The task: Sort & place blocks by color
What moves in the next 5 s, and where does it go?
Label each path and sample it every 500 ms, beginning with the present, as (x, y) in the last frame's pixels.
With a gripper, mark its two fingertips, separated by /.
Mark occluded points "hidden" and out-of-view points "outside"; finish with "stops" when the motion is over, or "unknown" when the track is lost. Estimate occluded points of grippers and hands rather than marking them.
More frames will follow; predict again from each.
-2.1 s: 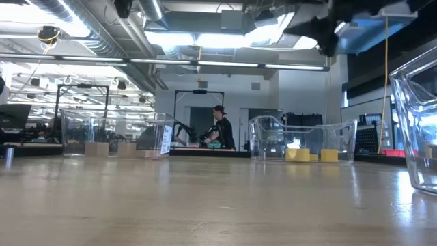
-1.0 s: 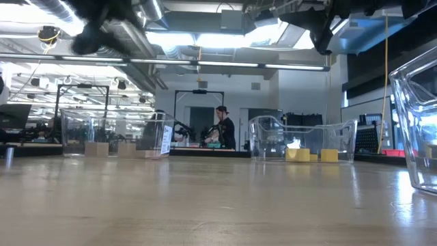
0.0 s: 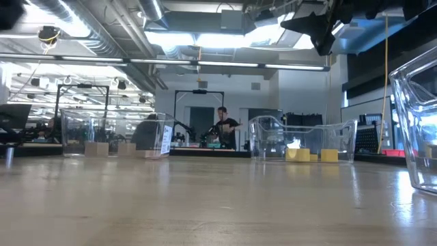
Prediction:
green block: hidden hidden hidden hidden hidden hidden hidden hidden (206, 9) (231, 7) (250, 6)
robot's left gripper: outside outside outside outside outside outside outside (155, 48)/(154, 42) (214, 10)/(216, 1) (232, 13)/(233, 3) (260, 3)/outside
robot's right gripper: outside/(280, 25) outside/(280, 25) outside/(281, 27) (283, 13)/(283, 40) (282, 15)/(283, 41) (282, 14)/(283, 41) (282, 15)/(283, 41) (283, 15)/(283, 41) outside/(277, 18) outside/(269, 12) outside/(245, 6)

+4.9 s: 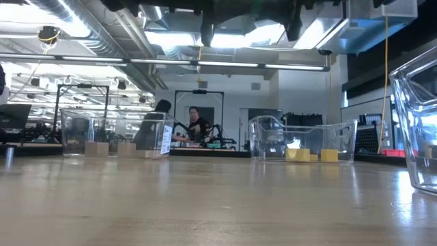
robot's left gripper: (260, 5)/outside outside outside (246, 8)/outside outside outside outside outside stops
robot's right gripper: outside/(245, 10) outside outside outside outside outside outside outside outside outside outside

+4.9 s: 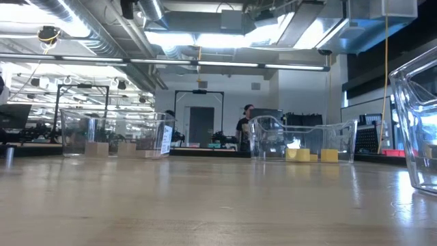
robot's left gripper: outside outside outside outside outside (127, 1)/(127, 1) (114, 33)/(114, 33) (113, 45)/(113, 45) stops
robot's right gripper: outside outside/(355, 6) outside outside outside outside outside outside (345, 4)/(345, 4) (354, 27)/(354, 27) (349, 65)/(349, 66)

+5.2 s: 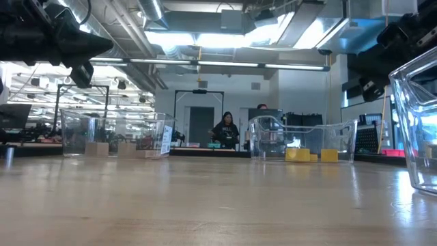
robot's left gripper: (113, 46)/(113, 46) (112, 45)/(112, 45) (109, 60)/(109, 60) stops
robot's right gripper: (349, 65)/(348, 66) (352, 49)/(351, 51) stops

